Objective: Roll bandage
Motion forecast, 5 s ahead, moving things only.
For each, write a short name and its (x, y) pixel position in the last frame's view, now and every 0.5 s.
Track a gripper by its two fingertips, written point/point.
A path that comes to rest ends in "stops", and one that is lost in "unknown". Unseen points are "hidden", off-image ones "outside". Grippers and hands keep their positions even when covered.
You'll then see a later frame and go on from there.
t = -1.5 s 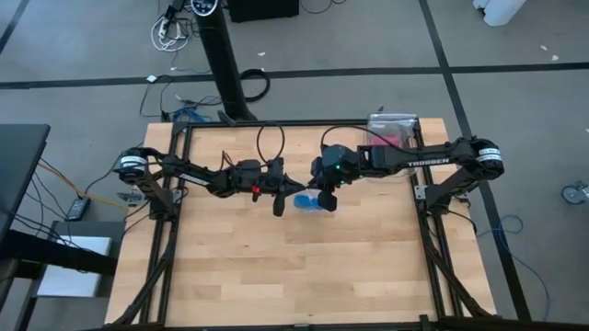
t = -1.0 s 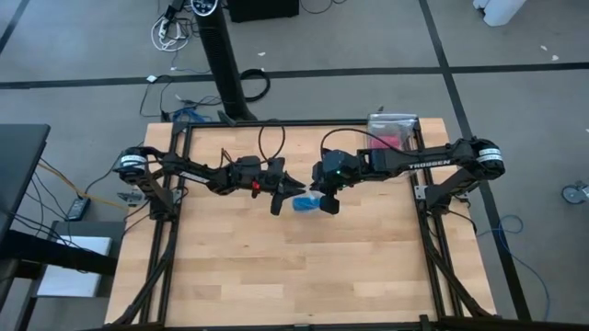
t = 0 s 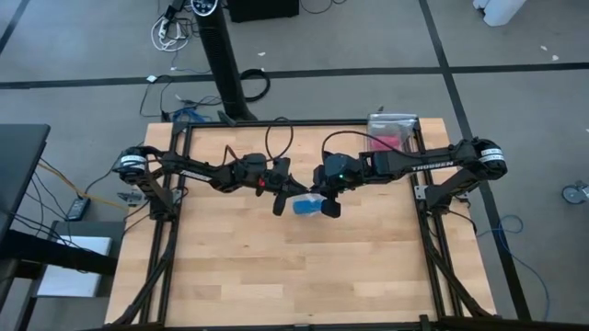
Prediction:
clear bag with blue bandage: (307, 203) (303, 199) (299, 195) (295, 190) (296, 190) (312, 192) (314, 190) (330, 173) (349, 156) (376, 132) (384, 141)
robot's left gripper: (309, 190)/(309, 191) (310, 188)/(310, 188) (310, 184)/(310, 184) (308, 180)/(308, 180) (307, 179)/(307, 179) (307, 178)/(307, 178) (307, 176)/(307, 176) (307, 170)/(306, 172) (302, 162)/(301, 168) (293, 159)/(293, 164) (287, 160)/(286, 166)
robot's right gripper: (311, 192)/(311, 191) (314, 193)/(314, 192) (320, 197)/(320, 196) (326, 199)/(326, 198) (329, 203)/(329, 202) (335, 197)/(336, 189) (326, 189)/(328, 179) (327, 181)/(327, 180) (354, 150)/(354, 150) (383, 125)/(383, 125) (391, 132)/(391, 132)

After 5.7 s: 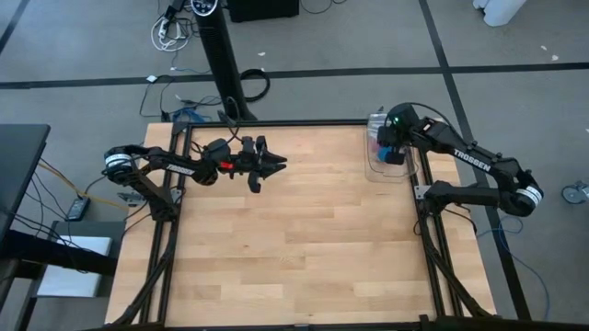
robot's left gripper: (287, 160)/(286, 166) (287, 160)/(286, 166) (284, 166)/(283, 168) (271, 180)/(271, 180) (245, 187)/(245, 187) (242, 188)/(242, 188) (233, 183)/(233, 183) (230, 178)/(230, 178) stops
robot's right gripper: (386, 136)/(386, 135) (386, 131)/(387, 125) (372, 139)/(372, 139) (342, 156)/(342, 156) (351, 169)/(351, 169) (361, 175)/(361, 175) (369, 178)/(369, 178) (368, 180)/(368, 180) (366, 184)/(366, 184) (365, 179)/(365, 178) (365, 179)/(365, 178)

